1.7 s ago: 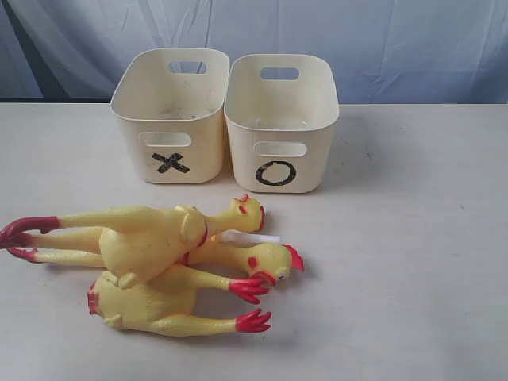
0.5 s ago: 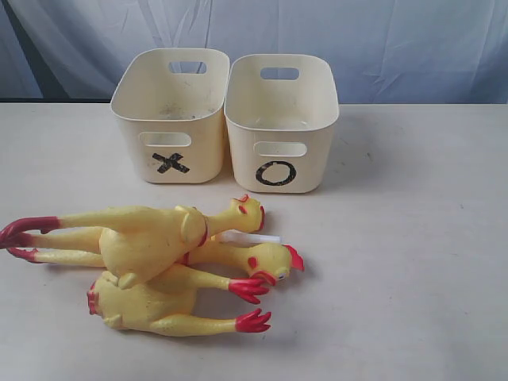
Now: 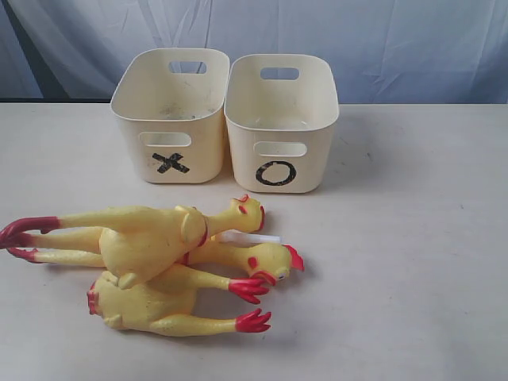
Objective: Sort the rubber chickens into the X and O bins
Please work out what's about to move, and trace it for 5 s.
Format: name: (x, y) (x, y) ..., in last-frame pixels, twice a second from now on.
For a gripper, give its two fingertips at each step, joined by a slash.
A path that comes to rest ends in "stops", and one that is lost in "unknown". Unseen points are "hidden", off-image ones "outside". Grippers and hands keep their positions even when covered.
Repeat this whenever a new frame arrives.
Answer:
robot's right gripper: outside outside outside outside outside outside outside outside outside (418, 157)/(418, 157) (327, 170)/(327, 170)

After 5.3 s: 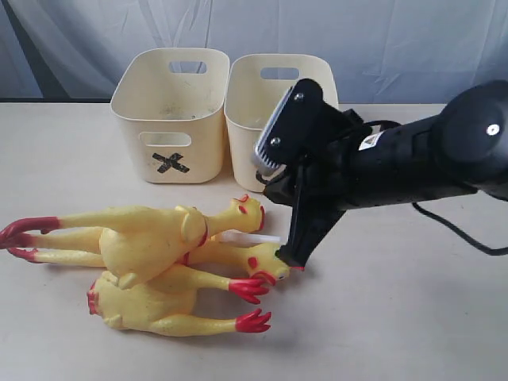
robot's right gripper: (269, 198)/(269, 197) (233, 243)/(254, 207) (225, 265)/(246, 229) (228, 227)/(250, 193) (229, 236)/(238, 197) (239, 246)/(241, 211) (239, 239)/(241, 214) (240, 234)/(240, 208) (238, 217)/(238, 215) (219, 231)/(219, 231) (227, 250)/(223, 222)

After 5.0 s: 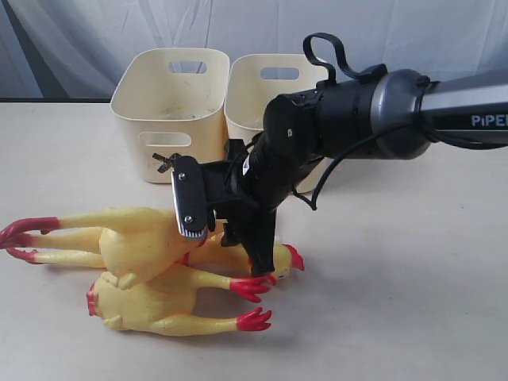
whole rubber chicken: (143, 237) (143, 235) (141, 224) (138, 213) (128, 176) (146, 121) (213, 91) (287, 69) (286, 75) (283, 90) (279, 98)
robot's right gripper: (227, 250)/(223, 222) (221, 244)/(218, 218) (219, 237)/(217, 221) (219, 236)/(217, 221) (215, 209)/(215, 194) (208, 202)/(216, 190) (241, 165)/(254, 161) (284, 111)/(297, 112) (269, 119)/(281, 122) (271, 125)/(282, 130) (267, 127)/(278, 133)

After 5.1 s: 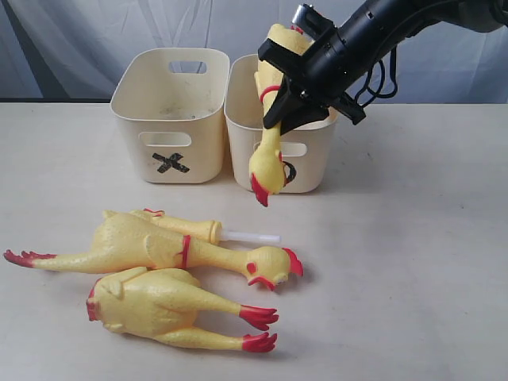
whole rubber chicken: (278, 99) (278, 99) (276, 105) (271, 116) (269, 121) (268, 123) stops
robot's left gripper: outside outside outside outside outside outside outside outside outside outside (76, 171)/(89, 183)
robot's right gripper: (267, 127)/(277, 133) (266, 126)/(277, 132) (266, 126)/(277, 132) (259, 118)/(278, 129) (258, 117)/(277, 129) (259, 93)/(278, 105) (303, 60)/(312, 62) (347, 31)/(347, 31) (366, 104)/(366, 104) (347, 155)/(347, 155) (354, 173)/(354, 173)

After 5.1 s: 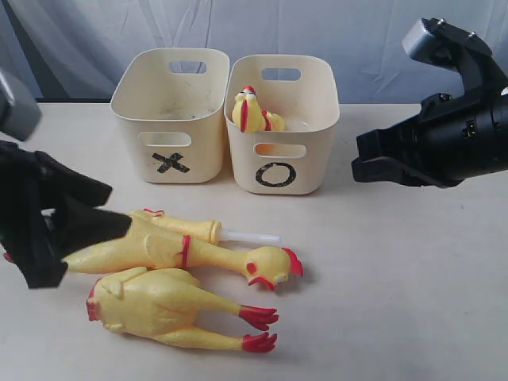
whole rubber chicken: (266, 124) (266, 124) (266, 124) (266, 124) (266, 124) (260, 119) (250, 110) (251, 112) (252, 114) stops
headless rubber chicken body: (168, 310) (168, 310) (168, 310) (169, 320) (175, 340) (156, 266) (119, 129) (130, 104) (141, 80) (152, 64) (162, 88)
whole rubber chicken: (157, 252) (157, 252) (157, 252) (156, 256) (153, 271) (152, 279) stops
robot's left gripper: (105, 187)/(125, 216) (195, 254)/(188, 310) (202, 275)/(194, 325) (203, 291)/(198, 322) (212, 328)/(204, 360) (205, 228)/(208, 257) (116, 76)/(140, 88) (133, 44)/(156, 54) outside/(151, 7) (157, 16)/(173, 25) (160, 41)/(182, 57)
robot's right gripper: (354, 173)/(354, 173) (353, 172)/(353, 172) (353, 173)/(353, 173) (353, 173)/(353, 173) (352, 172)/(353, 172) (352, 172)/(353, 172) (351, 172)/(351, 172) (351, 170)/(351, 170) (348, 169)/(348, 169) stops

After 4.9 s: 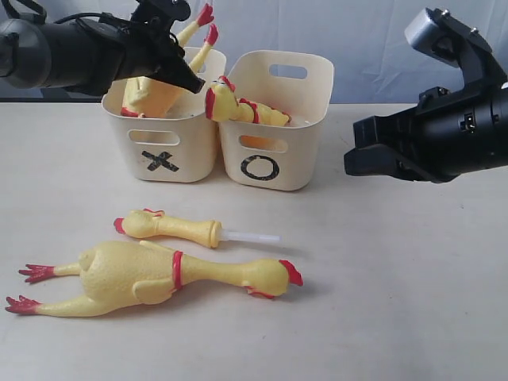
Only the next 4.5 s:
headless rubber chicken body: (160, 79) (166, 113) stops
robot's left gripper: (167, 46)/(181, 56) (145, 37)/(175, 53) outside/(147, 0) (87, 31)/(121, 52) (148, 84)/(165, 101) (158, 191)/(157, 232) (167, 189)/(170, 230) (190, 191)/(192, 228) (199, 201)/(201, 236) (202, 215)/(203, 247)

